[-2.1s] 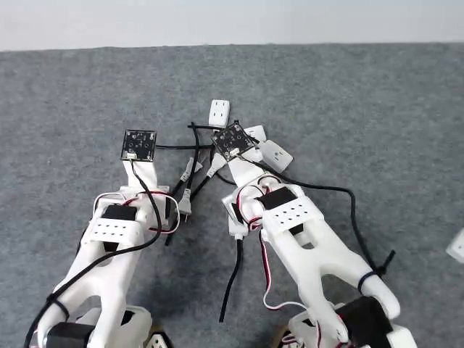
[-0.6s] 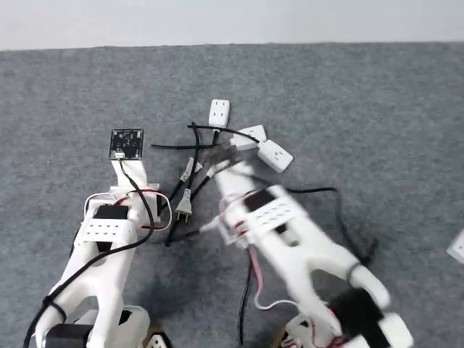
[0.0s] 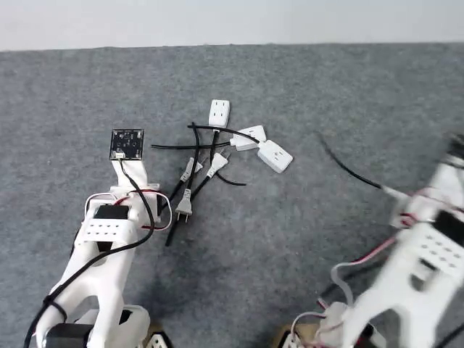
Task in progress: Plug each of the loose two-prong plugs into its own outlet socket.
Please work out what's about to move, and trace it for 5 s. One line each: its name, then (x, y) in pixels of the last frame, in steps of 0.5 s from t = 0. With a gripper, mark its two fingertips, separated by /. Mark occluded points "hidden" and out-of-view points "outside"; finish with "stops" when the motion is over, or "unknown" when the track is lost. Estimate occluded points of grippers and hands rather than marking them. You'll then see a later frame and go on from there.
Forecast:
white two-prong plug with black cord: (397, 194) (442, 231) hidden (442, 232) stops
white outlet socket with black cord: (276, 156) (276, 156) (276, 156) (275, 156) (273, 157) (264, 164) (276, 165) (267, 207) (261, 224) (262, 225) (256, 226)
left gripper: (133, 216)/(152, 216) (145, 217)/(164, 219) (144, 217)/(165, 216) (132, 215)/(164, 203) (132, 215)/(165, 202) (132, 215)/(165, 202) (132, 215)/(165, 202) (132, 215)/(165, 202) (138, 216)/(164, 210) (184, 222)/(216, 220) (199, 224)/(228, 226)
right gripper: (405, 207)/(419, 215) (447, 238)/(460, 249) (407, 194)/(426, 202) (299, 153)/(322, 148) (264, 162)/(283, 148) (259, 171)/(273, 155) (268, 170)/(285, 160) (259, 210)/(278, 204) (252, 227)/(270, 219) (293, 212)/(315, 209) (302, 216)/(321, 214)

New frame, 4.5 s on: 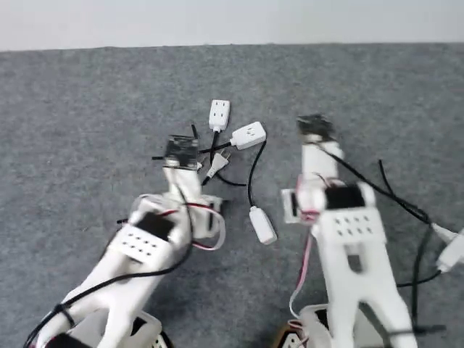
white outlet socket with black cord: (262, 225) (256, 226) (249, 227) (243, 228) stops
white two-prong plug with black cord: (184, 204) (184, 204) (184, 204) (184, 204) (184, 204) (184, 204) (184, 204) (184, 204) (184, 204) (190, 207) (210, 197)
left gripper: (184, 222)/(216, 220) (199, 224)/(228, 226) (214, 226)/(240, 231) (229, 228)/(252, 236) (196, 225)/(223, 230) (114, 225)/(140, 215) (100, 228)/(125, 214) (94, 227)/(121, 209) (94, 227)/(121, 209) (99, 226)/(125, 211) (121, 219)/(143, 214)
right gripper: (293, 212)/(315, 209) (302, 216)/(321, 214) (310, 219)/(328, 218) (319, 223)/(335, 223) (309, 225)/(325, 224) (263, 222)/(279, 217) (212, 201)/(230, 195) (178, 196)/(196, 191) (178, 199)/(192, 196) (184, 202)/(196, 198) (205, 197)/(216, 192)

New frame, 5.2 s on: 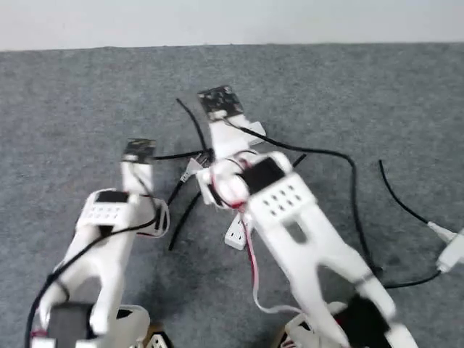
white outlet socket with black cord: (240, 231) (240, 231) (240, 231) (240, 231) (240, 231) (239, 231) (238, 233) (239, 231) (249, 221) (253, 217) (253, 217)
white two-prong plug with black cord: (221, 190) (220, 204) (220, 213) (262, 208) (311, 202) (326, 204) (332, 207) (338, 210) (338, 210) (336, 211) (325, 212)
white outlet socket with black cord: hidden (219, 115) (219, 115) (219, 115) (219, 115) (219, 115) (219, 115) (218, 113) (215, 107) stops
white two-prong plug with black cord: (220, 166) (220, 166) (220, 166) (220, 166) (220, 166) (220, 166) (220, 166) (218, 166) (211, 163) stops
left gripper: (133, 214)/(154, 216) (155, 210)/(171, 219) (164, 223)/(176, 236) (176, 229)/(190, 244) (190, 233)/(205, 248) (205, 226)/(222, 241) (219, 216)/(239, 231) (232, 208)/(254, 221) (237, 206)/(262, 210) (236, 204)/(265, 207) (208, 204)/(235, 210)
right gripper: (216, 194)/(228, 189) (216, 209)/(227, 202) (215, 216)/(226, 210) (257, 211)/(268, 208) (306, 204)/(317, 204) (321, 205)/(332, 206) (327, 208)/(339, 210) (333, 210)/(344, 212) (333, 210)/(344, 212) (331, 211)/(343, 213) (320, 213)/(332, 214)

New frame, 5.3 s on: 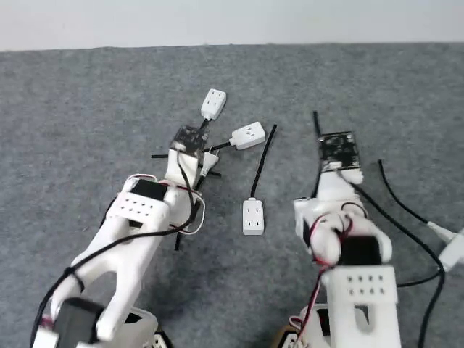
white outlet socket with black cord: (253, 217) (253, 217) (253, 217) (253, 217) (253, 217) (253, 217) (253, 218) (253, 218) (260, 223) (260, 227) (258, 231)
white two-prong plug with black cord: (311, 213) (274, 218) (262, 213) (258, 211) (257, 209) (256, 210) (256, 211) (256, 210) (263, 217) (259, 223) (262, 225)
left gripper: (170, 204)/(191, 212) (173, 217)/(190, 230) (166, 209)/(185, 219) (161, 204)/(182, 211) stops
right gripper: (306, 215)/(318, 214) (269, 220)/(281, 217) (257, 216)/(269, 213) (253, 213)/(265, 210) (251, 212)/(263, 209) (251, 212)/(262, 209) (251, 213)/(262, 210) (251, 212)/(262, 210) (258, 219)/(270, 216) (254, 226)/(265, 220) (252, 233)/(267, 226)

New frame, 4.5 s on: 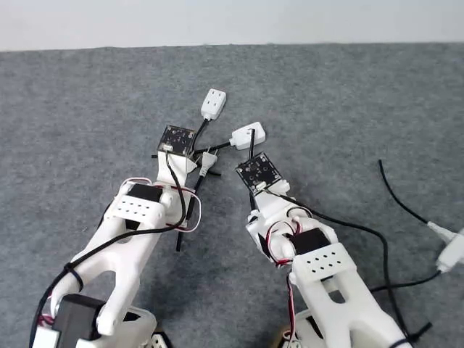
white two-prong plug with black cord: (442, 232) (442, 232) (442, 232) (442, 232) (442, 232) hidden hidden (433, 244) stops
white outlet socket with black cord: (260, 227) (258, 231) (258, 232) (261, 226) hidden hidden (413, 251) (406, 260) stops
white two-prong plug with black cord: (259, 223) (262, 225) (265, 225) (269, 220) hidden (431, 233) (408, 233) (384, 246) stops
white outlet socket with black cord: (453, 252) (453, 252) (453, 252) (453, 252) (453, 252) hidden hidden (445, 264) stops
left gripper: (161, 207)/(182, 214) (161, 207)/(182, 214) (161, 207)/(182, 214) (161, 207)/(182, 214) (161, 208)/(183, 214) (161, 209)/(186, 215) (171, 185)/(209, 197) (225, 146)/(256, 178) (232, 133)/(258, 159) (232, 131)/(259, 156) (228, 126)/(253, 148)
right gripper: (254, 226)/(265, 220) (252, 233)/(267, 226) (250, 237)/(269, 229) (276, 228)/(294, 224) (374, 225)/(392, 230) (414, 238)/(430, 248) (399, 240)/(415, 250) (376, 242)/(395, 251) stops

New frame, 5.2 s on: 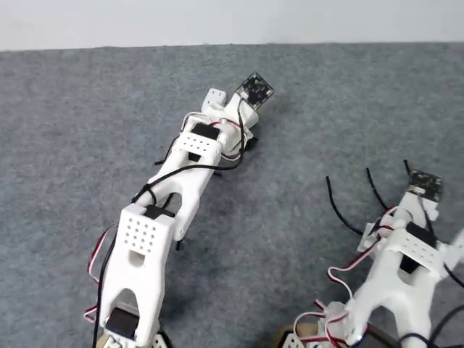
white outlet socket with black cord: (243, 132) (242, 130) (242, 129) hidden hidden (231, 221) hidden hidden hidden hidden hidden
white outlet socket with black cord: (213, 104) (213, 105) (212, 106) hidden hidden (198, 121) stops
left gripper: (225, 123)/(251, 144) (227, 124)/(249, 141) (227, 122)/(245, 134) (213, 109)/(232, 113) (215, 170)/(236, 175) (220, 221)/(246, 231) (220, 227)/(256, 246) (223, 233)/(262, 258) (235, 233)/(253, 253) (218, 220)/(238, 239) (171, 233)/(190, 243)
right gripper: (376, 242)/(395, 251) (374, 243)/(394, 251) (372, 243)/(392, 250) (370, 242)/(390, 249) (371, 242)/(390, 249) (371, 242)/(391, 249) (371, 242)/(390, 249) (370, 242)/(390, 249) (370, 242)/(390, 249) (365, 241)/(384, 246) (338, 234)/(353, 231)

